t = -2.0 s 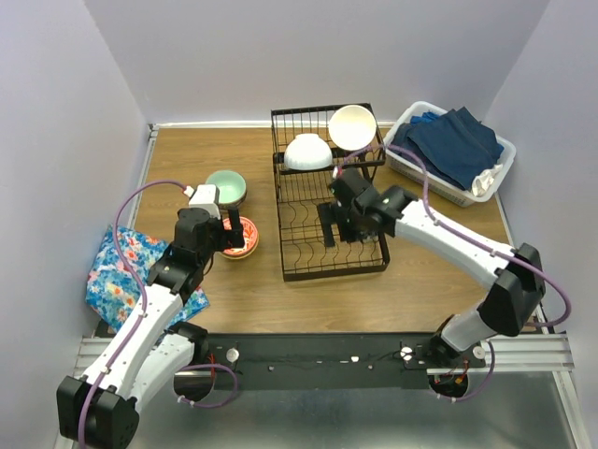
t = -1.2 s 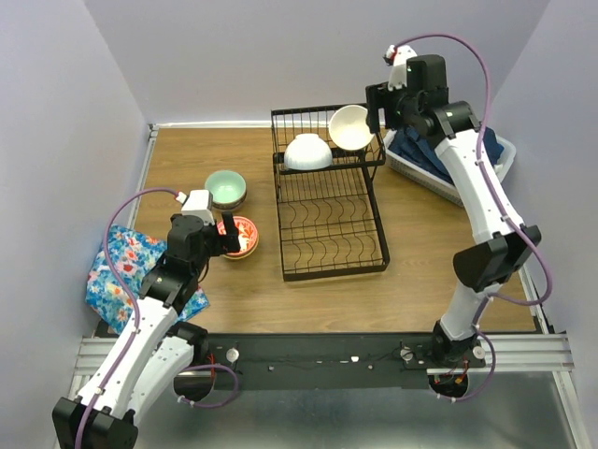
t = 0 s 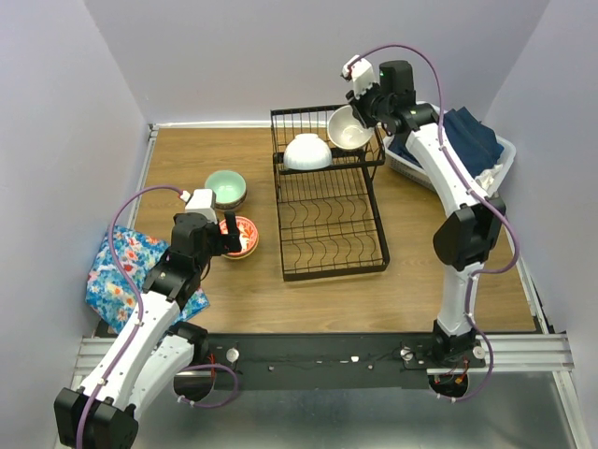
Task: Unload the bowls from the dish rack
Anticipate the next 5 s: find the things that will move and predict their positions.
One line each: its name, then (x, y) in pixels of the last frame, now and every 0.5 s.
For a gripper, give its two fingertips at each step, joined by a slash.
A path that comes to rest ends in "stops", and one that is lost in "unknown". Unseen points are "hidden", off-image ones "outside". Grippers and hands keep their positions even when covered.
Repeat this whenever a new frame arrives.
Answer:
smaller white bowl: (350, 128) (346, 128) (369, 113) (404, 143) (427, 194) (433, 222) (434, 228) stops
robot's right gripper: (353, 115)/(357, 110) (356, 111)/(358, 110) (389, 96)/(391, 95) (431, 128)/(433, 128) (449, 200)/(451, 200) (450, 236)/(451, 237) (448, 232)/(452, 237) (451, 218)/(470, 237) (442, 173)/(472, 180) (364, 166)/(391, 150) (313, 184)/(336, 157)

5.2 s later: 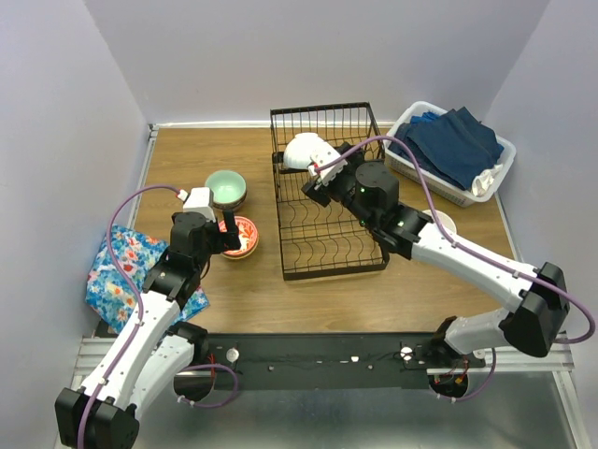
larger white bowl: (307, 152) (307, 152) (307, 152) (305, 148) (307, 139) (312, 128) (309, 129) (309, 129) (309, 129) (309, 125) (340, 116)
robot's right gripper: (311, 176)/(335, 151) (304, 176)/(325, 151) (305, 168)/(326, 146) (301, 163)/(318, 144) (305, 146)/(321, 129) (307, 141)/(322, 127) (322, 110)/(342, 99) (318, 132)/(336, 122) (327, 119)/(329, 118) (330, 115)/(330, 115) (351, 98)/(351, 98)

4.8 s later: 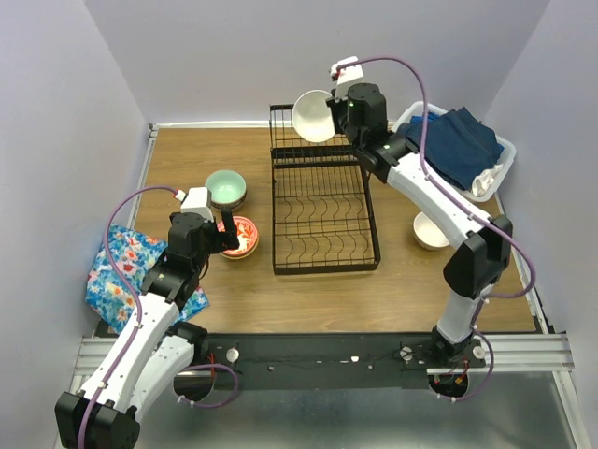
larger white bowl: (316, 116) (376, 116) (401, 184) (435, 215) (438, 218) (436, 224) stops
robot's left gripper: (202, 228)/(234, 226) (202, 228)/(234, 226) (203, 229)/(234, 227) (203, 229)/(234, 227) (202, 228)/(234, 227) (202, 228)/(234, 226) (202, 227)/(233, 226) (180, 219)/(215, 214) (149, 237)/(186, 227) (130, 265)/(164, 251) (121, 290)/(151, 272)
robot's right gripper: (338, 106)/(338, 106) (400, 112)/(400, 112) (427, 185)/(427, 185) (457, 227)/(457, 227) (456, 231)/(456, 231) (452, 233)/(458, 238) (453, 211)/(476, 230) (463, 178)/(495, 194) (474, 190)/(516, 200) (463, 212)/(502, 218) (457, 220)/(494, 224)

